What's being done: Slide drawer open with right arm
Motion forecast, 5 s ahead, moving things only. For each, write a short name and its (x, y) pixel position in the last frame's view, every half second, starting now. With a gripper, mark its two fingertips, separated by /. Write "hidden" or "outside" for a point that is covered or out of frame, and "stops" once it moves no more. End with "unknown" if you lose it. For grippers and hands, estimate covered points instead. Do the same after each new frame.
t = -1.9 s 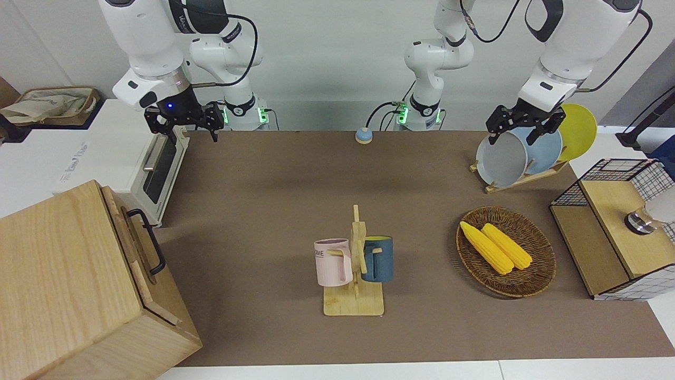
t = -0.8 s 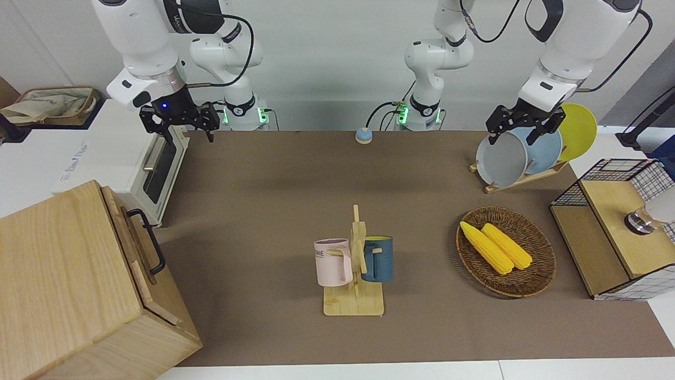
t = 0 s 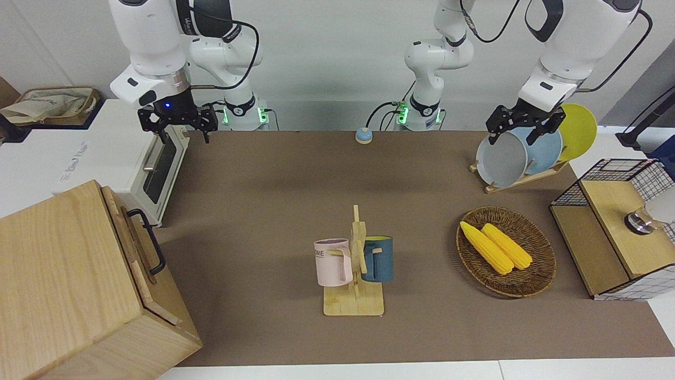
robot's right gripper: (168, 141)/(207, 140) (168, 137)/(209, 140) (181, 137)/(219, 146) (186, 142)/(217, 154) (192, 166)/(215, 180) (189, 195)/(205, 209) (157, 217)/(174, 232) (144, 225)/(162, 240) (141, 226)/(160, 243) (136, 231)/(155, 247) (136, 239)/(145, 247)

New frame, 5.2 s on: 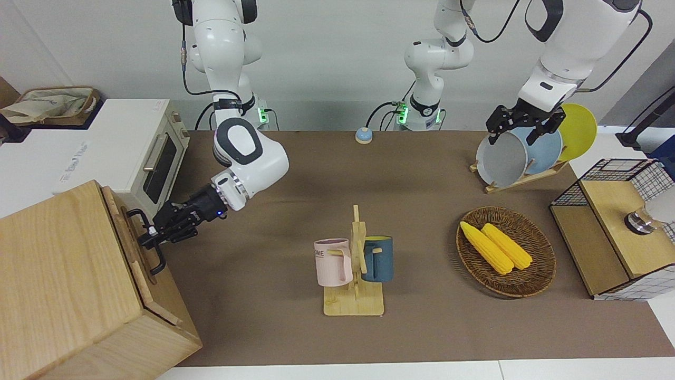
wooden drawer with black handle: (82, 283) (100, 274) (117, 265) (135, 255) (156, 243) (176, 232) (189, 225) stops
small green packet: hidden hidden hidden (160, 230) (182, 219) (203, 207) (217, 200) stops
robot's right gripper: (140, 243)/(144, 246) (141, 243)/(145, 246) (164, 230)/(167, 234) (199, 211)/(202, 215) (218, 201)/(220, 204) (239, 188)/(241, 192) (250, 181)/(251, 185) (249, 176)/(251, 184) (252, 161)/(258, 182) (265, 157)/(272, 179) (282, 155)/(289, 176)

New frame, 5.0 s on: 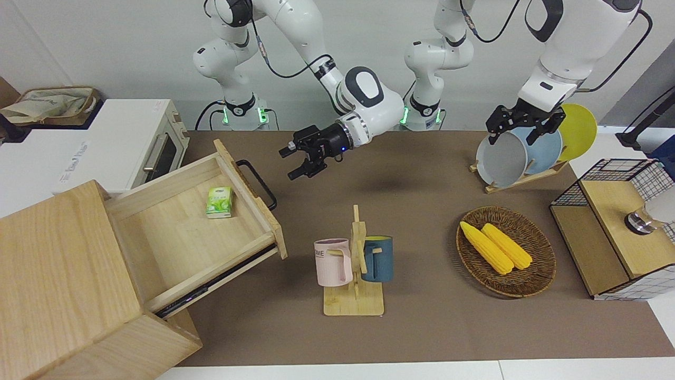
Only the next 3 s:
robot's right gripper: (282, 155)/(289, 176) (285, 150)/(302, 169) (275, 142)/(304, 154) (246, 134)/(282, 141) (205, 130)/(244, 130) (175, 139)/(213, 137) (171, 147)/(209, 145)

